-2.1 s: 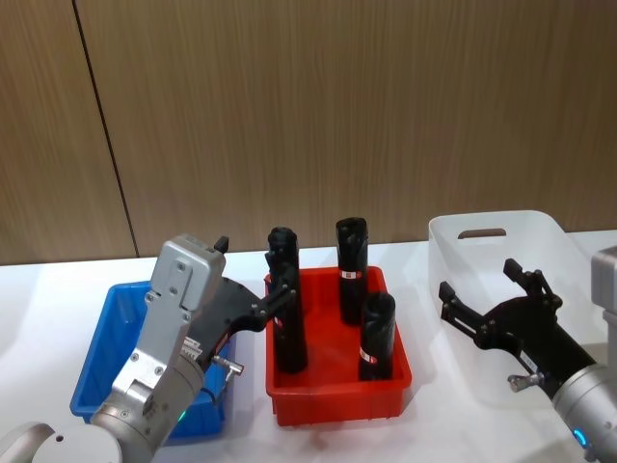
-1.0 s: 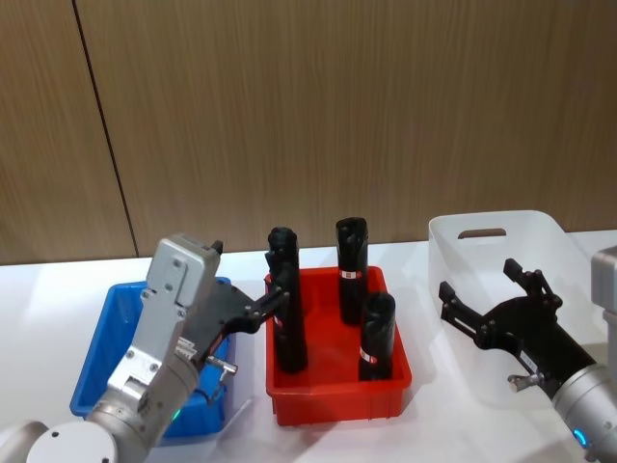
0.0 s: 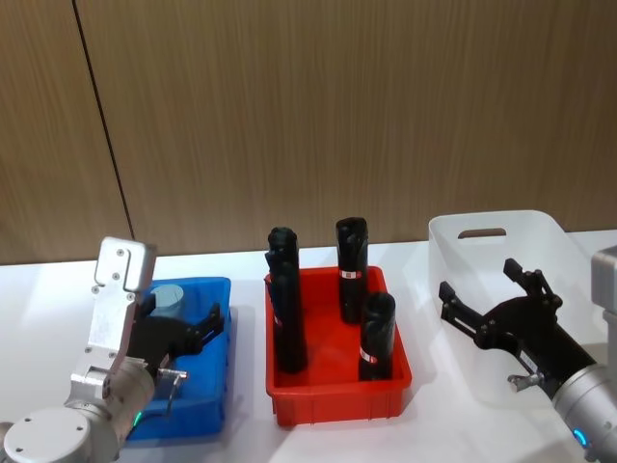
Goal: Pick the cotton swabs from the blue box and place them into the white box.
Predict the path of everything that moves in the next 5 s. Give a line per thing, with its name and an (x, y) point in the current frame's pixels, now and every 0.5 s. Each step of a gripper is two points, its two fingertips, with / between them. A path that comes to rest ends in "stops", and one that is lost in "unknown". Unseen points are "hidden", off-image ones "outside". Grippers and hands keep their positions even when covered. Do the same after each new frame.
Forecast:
cotton swab jar with blue lid: hidden (158, 367) (158, 367) (158, 367) (158, 367) (162, 359) (176, 330) (208, 312) (245, 309) (284, 316) (303, 324)
robot's left gripper: (150, 306)/(211, 315) (132, 333)/(192, 334) (117, 349)/(177, 347) (124, 354)/(181, 352) (136, 358)/(181, 356) (140, 348)/(178, 348) (158, 314)/(195, 320) (190, 290)/(226, 304) (230, 285)/(262, 306) (274, 290)/(302, 318) (293, 296)/(317, 327)

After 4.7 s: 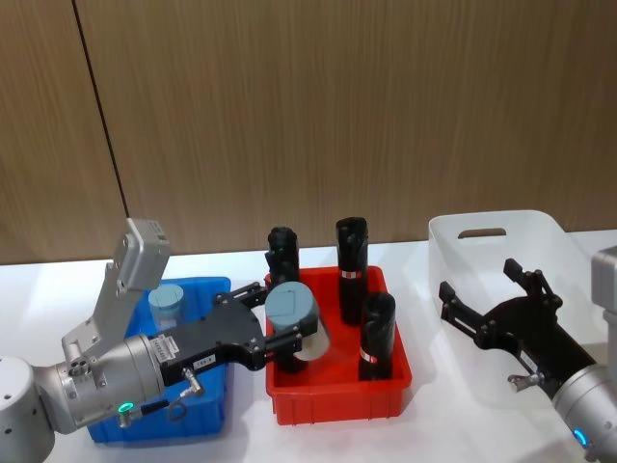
cotton swab jar with blue lid: (297, 320) (308, 326) stops
robot's left gripper: (285, 293)/(311, 323) (296, 297)/(320, 329) stops
robot's right gripper: (443, 285)/(505, 262) (443, 285)/(505, 262) (429, 298)/(487, 272) (404, 322)/(454, 288) (378, 350)/(421, 305) (358, 367)/(397, 317) (333, 373)/(371, 321) (311, 370)/(349, 318) (294, 370)/(332, 317) (291, 360)/(325, 314) (291, 354)/(318, 318)

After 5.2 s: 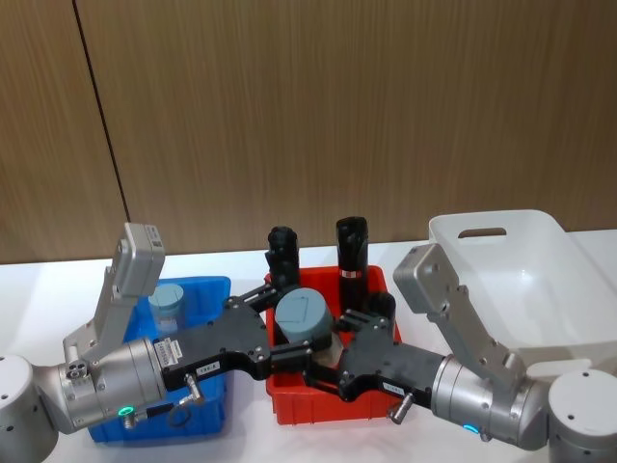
cotton swab jar with blue lid: (308, 327) (357, 305) (405, 283) (451, 300) (497, 328) (535, 349) (545, 351) (551, 352) hidden hidden hidden
robot's left gripper: (297, 296)/(325, 336) (294, 292)/(327, 341) (294, 292)/(327, 341) (294, 292)/(327, 341) (294, 292)/(327, 341) (294, 292)/(327, 341) (292, 290)/(327, 337) (284, 282)/(326, 325) (271, 272)/(320, 311) (254, 262)/(309, 297) (234, 251)/(294, 282)
robot's right gripper: (291, 355)/(317, 319) (309, 346)/(336, 312) (378, 308)/(408, 279) (455, 268)/(488, 247) (502, 266)/(536, 251) (502, 279)/(550, 260) (493, 281)/(543, 261) (467, 286)/(521, 264) (448, 287)/(507, 264) (443, 285)/(505, 263) (443, 285)/(505, 262)

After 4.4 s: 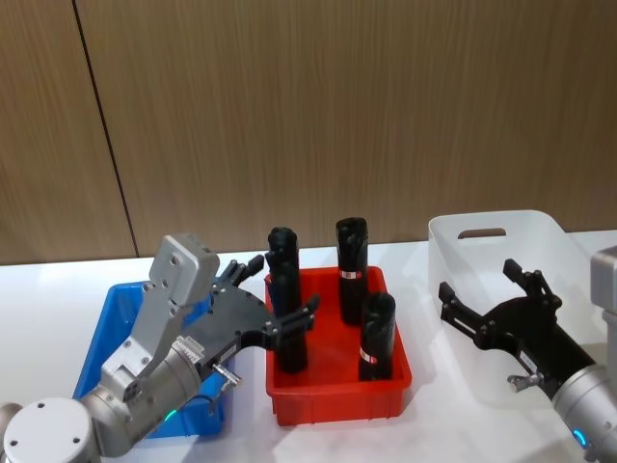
black garbage bag roll: (377, 340) (377, 340) (377, 340) (377, 340) (377, 340) (377, 340) (377, 340) (377, 340) (377, 340) (376, 340) (371, 329)
robot's left gripper: (258, 264)/(312, 300) (238, 254)/(297, 285) (223, 247)/(286, 275) stops
robot's right gripper: (443, 285)/(505, 263) (443, 285)/(505, 262) (443, 285)/(505, 262) (441, 288)/(502, 265) (418, 311)/(474, 283) (393, 326)/(444, 295) (373, 333)/(420, 301) (356, 333)/(402, 302) (346, 327)/(391, 298) (350, 316)/(378, 299) (349, 299)/(370, 285)

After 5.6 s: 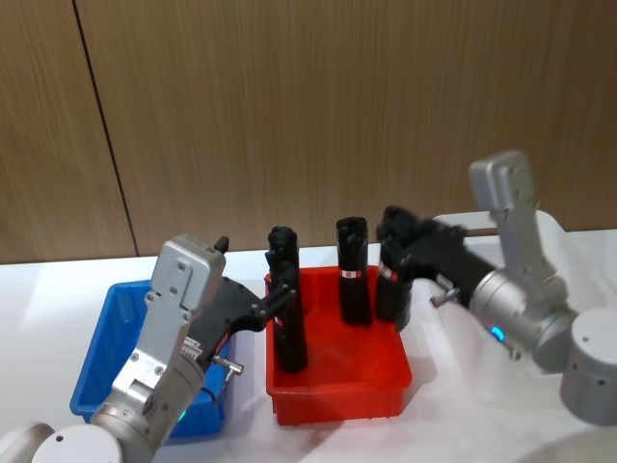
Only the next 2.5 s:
black garbage bag roll: (395, 267) (454, 218) (494, 213) (497, 243) (500, 274) (502, 292)
robot's right gripper: (382, 224)/(402, 214) (446, 171)/(467, 162) (483, 169)/(504, 161) (491, 204)/(511, 197) (490, 224)/(521, 214) (486, 221)/(540, 205)

